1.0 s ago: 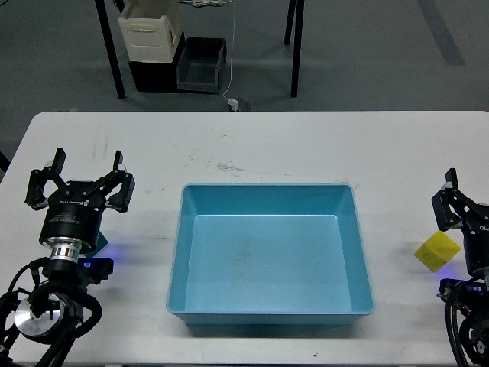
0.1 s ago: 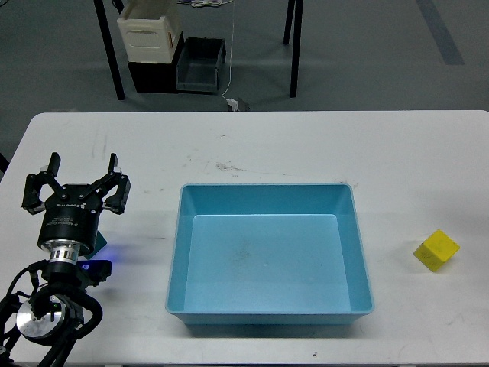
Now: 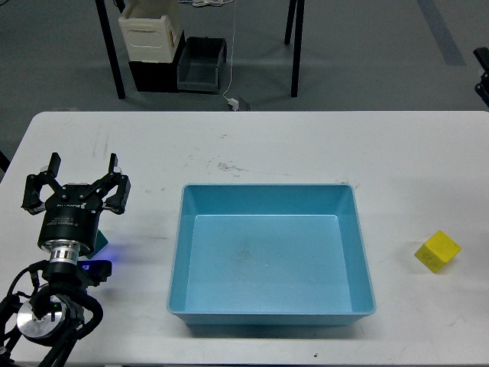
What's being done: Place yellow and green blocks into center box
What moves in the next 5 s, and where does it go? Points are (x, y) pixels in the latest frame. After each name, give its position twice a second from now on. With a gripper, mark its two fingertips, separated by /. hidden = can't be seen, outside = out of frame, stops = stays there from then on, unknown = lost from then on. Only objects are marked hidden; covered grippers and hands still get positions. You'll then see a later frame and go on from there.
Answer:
yellow block: (437, 251) (437, 251) (437, 251) (437, 251) (438, 249) (433, 231) (392, 179) (345, 203) (298, 227) (281, 236) (281, 236)
left gripper: (56, 154)/(113, 154) (56, 155)/(113, 155) (56, 156)/(113, 156) (56, 157)/(113, 156) (55, 158)/(112, 157) (52, 158)/(110, 158) (37, 144)/(97, 150) outside outside outside (105, 207)/(76, 181)
right gripper: (476, 50)/(487, 37) (465, 127)/(486, 110) (454, 203)/(484, 182) (443, 243)/(473, 219) (425, 256)/(451, 232) (421, 234)/(443, 216) (382, 174)/(405, 156) (340, 148)/(365, 130) (298, 122)/(325, 105) (308, 60)/(336, 58) outside

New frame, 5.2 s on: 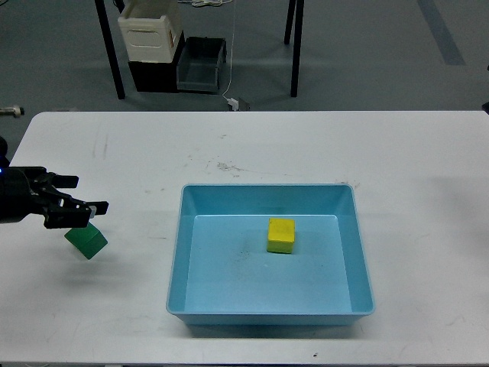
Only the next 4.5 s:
yellow block: (281, 236) (281, 236) (281, 236) (281, 236) (281, 236) (281, 236) (281, 235) (280, 231) (279, 226) (279, 224)
green block: (86, 239) (86, 239) (86, 239) (89, 241) (95, 186) (190, 170) (256, 230) (267, 268) (265, 290) (264, 299)
left gripper: (105, 207)/(76, 181) (97, 242)/(70, 211) (98, 248)/(72, 219) (104, 246)/(81, 224) (110, 191)/(88, 171) (205, 177)/(185, 152) (269, 215)/(255, 182) (214, 161)/(224, 154) (122, 67)/(163, 97) (37, 47)/(104, 80)
right gripper: outside outside outside outside outside outside outside outside (373, 39)/(429, 0) (373, 62)/(429, 21)

